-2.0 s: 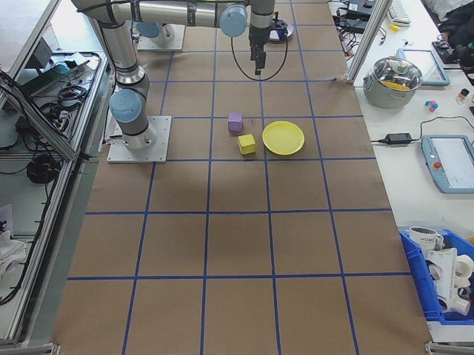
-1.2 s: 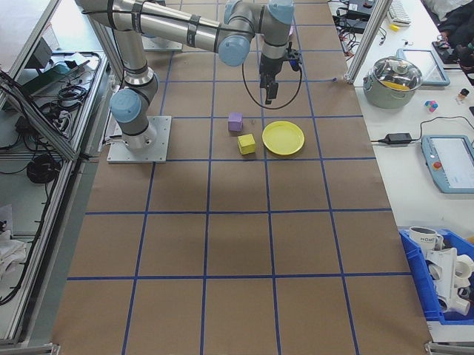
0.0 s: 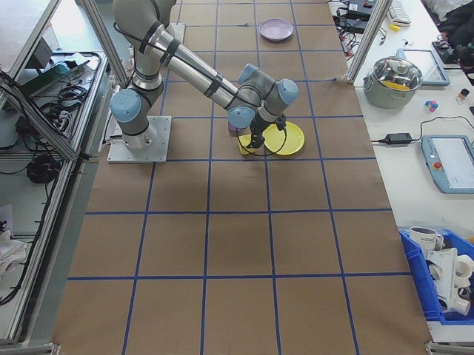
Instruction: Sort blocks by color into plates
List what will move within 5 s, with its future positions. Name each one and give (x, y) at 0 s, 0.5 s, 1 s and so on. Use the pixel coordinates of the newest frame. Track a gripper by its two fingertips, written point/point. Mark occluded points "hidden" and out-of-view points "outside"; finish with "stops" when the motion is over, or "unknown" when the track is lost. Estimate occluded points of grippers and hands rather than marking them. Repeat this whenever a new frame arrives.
yellow block: (247, 144) (247, 144) (247, 144) (261, 132) (275, 123) (280, 128) (284, 132) stops
right gripper: (252, 148)/(250, 136) (250, 149)/(249, 138) (248, 150)/(248, 139) (262, 138)/(261, 128) (276, 128)/(274, 117) (280, 131)/(278, 119) (274, 131)/(273, 119) (247, 125)/(247, 114) (235, 123)/(235, 113) stops

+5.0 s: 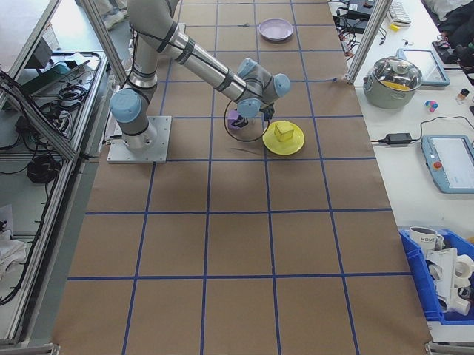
purple block: (235, 120) (240, 104) (245, 89) (244, 71) (243, 60) (242, 64) stops
right gripper: (235, 125)/(235, 115) (240, 109)/(240, 100) (245, 93)/(245, 84) (243, 75)/(243, 67) (242, 62)/(242, 54) (241, 63)/(241, 54) (254, 67)/(253, 58) (266, 71)/(266, 62) (269, 73)/(268, 65) (269, 76)/(268, 67) (262, 77)/(262, 68)

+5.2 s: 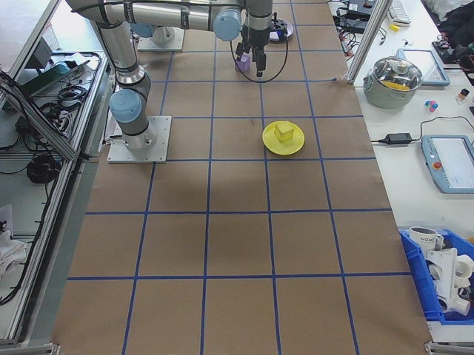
purple block: (242, 64) (242, 64) (242, 63) (245, 59) (257, 44) (269, 28) (273, 26) stops
left gripper: (238, 61)/(247, 54) (239, 65)/(247, 59) (240, 65)/(246, 59) (245, 60)/(248, 54) (257, 44)/(259, 38) (269, 29)/(270, 23) (274, 25)/(274, 19) (278, 24)/(277, 17) (280, 17)/(280, 10) outside outside

